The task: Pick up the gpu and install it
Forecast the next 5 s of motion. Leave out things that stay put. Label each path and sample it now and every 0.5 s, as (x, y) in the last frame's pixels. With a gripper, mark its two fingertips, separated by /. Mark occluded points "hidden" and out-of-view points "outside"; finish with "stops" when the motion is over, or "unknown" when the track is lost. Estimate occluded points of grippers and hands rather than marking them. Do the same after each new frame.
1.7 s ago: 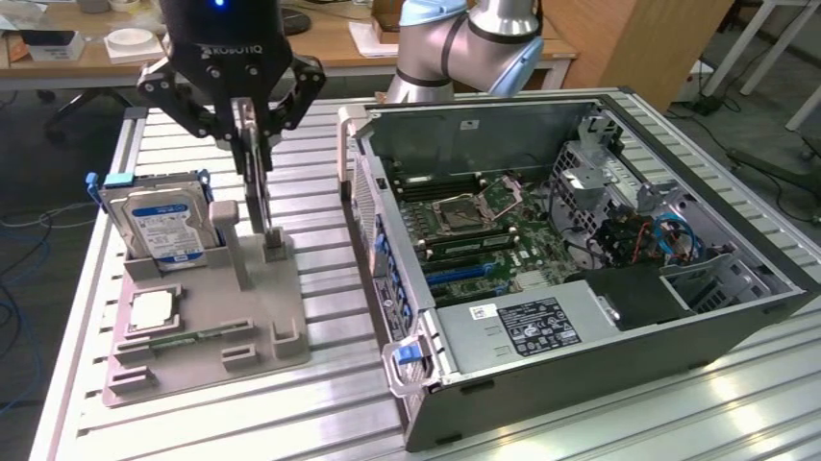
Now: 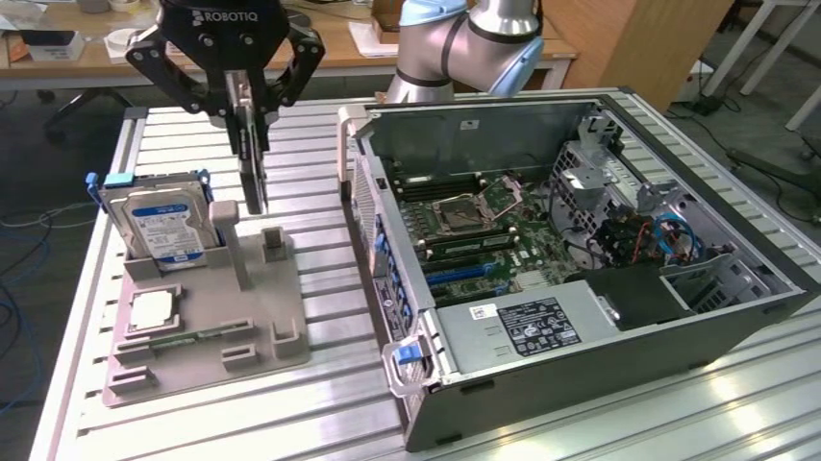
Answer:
graphics card: (249, 143) (257, 143) (265, 142) (273, 141) (282, 140) (291, 139) (302, 138) (313, 137) (323, 137) (334, 136) (344, 136)
gripper: (261, 152)/(241, 154) (265, 152)/(245, 154) (274, 151)/(254, 153) (282, 150)/(263, 152) (291, 150)/(271, 152) (299, 149)/(280, 151) (309, 148)/(290, 150) (318, 147)/(299, 149) (328, 146)/(309, 148) (338, 145)/(320, 147) (347, 144)/(329, 146)

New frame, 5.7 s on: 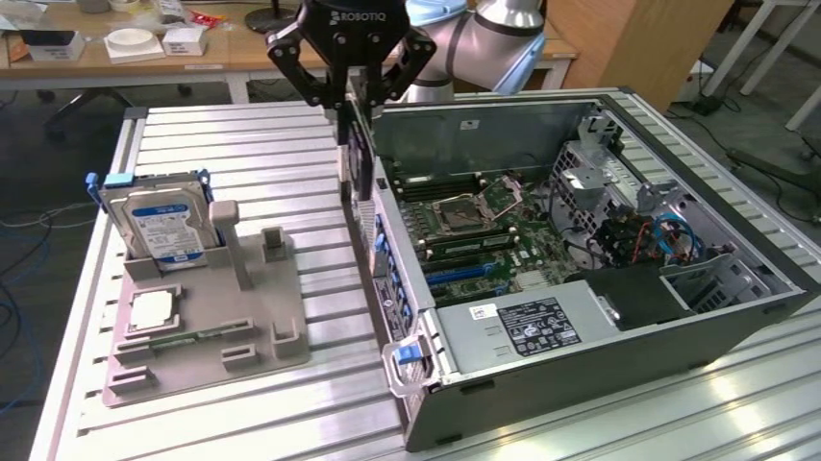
graphics card: (359, 136) (370, 135) (381, 134) (393, 134) (403, 134) (411, 133) (416, 133) (423, 133) (430, 132) (437, 132) (444, 131)
gripper: (360, 143)/(342, 145) (370, 142)/(352, 144) (379, 141)/(361, 143) (388, 141)/(371, 142) (398, 140)/(381, 141) (406, 139)/(390, 141) (412, 138)/(396, 140) (418, 138)/(401, 140) (424, 137)/(408, 139) (431, 137)/(415, 138) (438, 136)/(422, 138)

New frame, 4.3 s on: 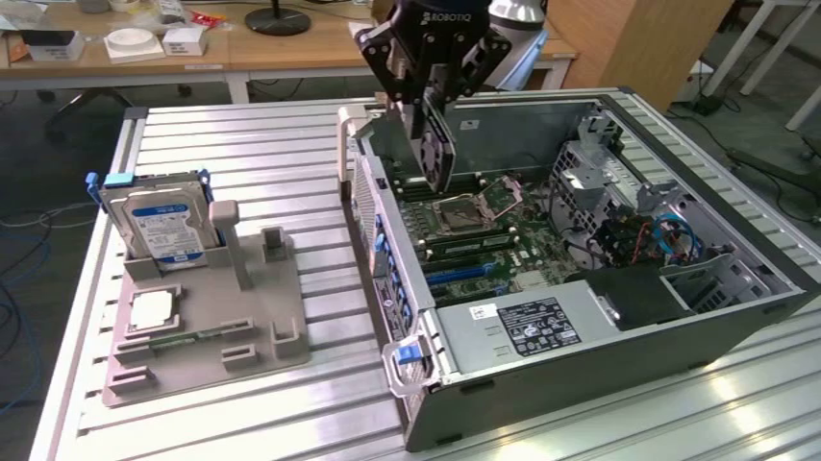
graphics card: (435, 132) (441, 132) (448, 131) (454, 131) (460, 131) (463, 131) (467, 131) (473, 129) (479, 129) (485, 129) (491, 128)
gripper: (428, 137)/(412, 139) (435, 136)/(419, 138) (442, 136)/(427, 137) (448, 135)/(432, 137) (454, 135)/(438, 136) (457, 135)/(441, 136) (461, 134)/(445, 136) (466, 134)/(451, 135) (473, 133)/(458, 135) (479, 133)/(464, 134) (486, 132)/(471, 133)

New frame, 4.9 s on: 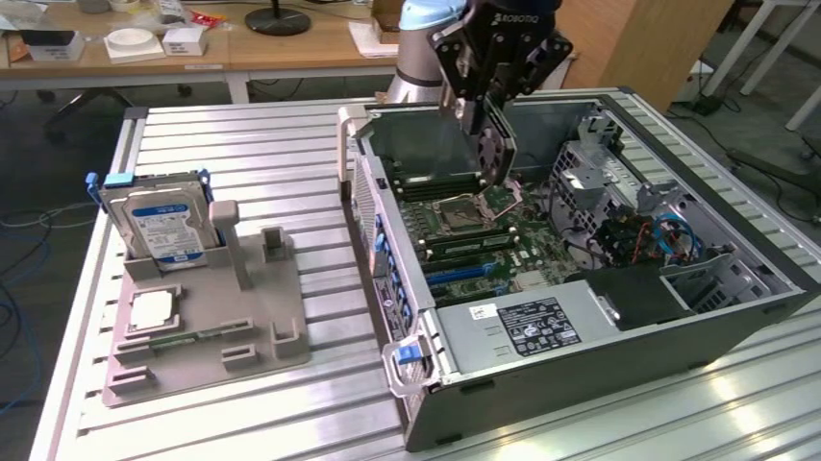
graphics card: (490, 128) (496, 128) (502, 128) (508, 128) (514, 127) (520, 127) (525, 126) (530, 125) (535, 125) stops
gripper: (484, 133)/(469, 134) (491, 132)/(476, 133) (496, 132)/(482, 133) (503, 131)/(488, 132) (509, 131)/(494, 132) (514, 131)/(500, 132) (520, 131)/(505, 132) (525, 130)/(511, 131) (531, 130)/(516, 131) (537, 130)/(523, 131) (540, 130)/(526, 130)

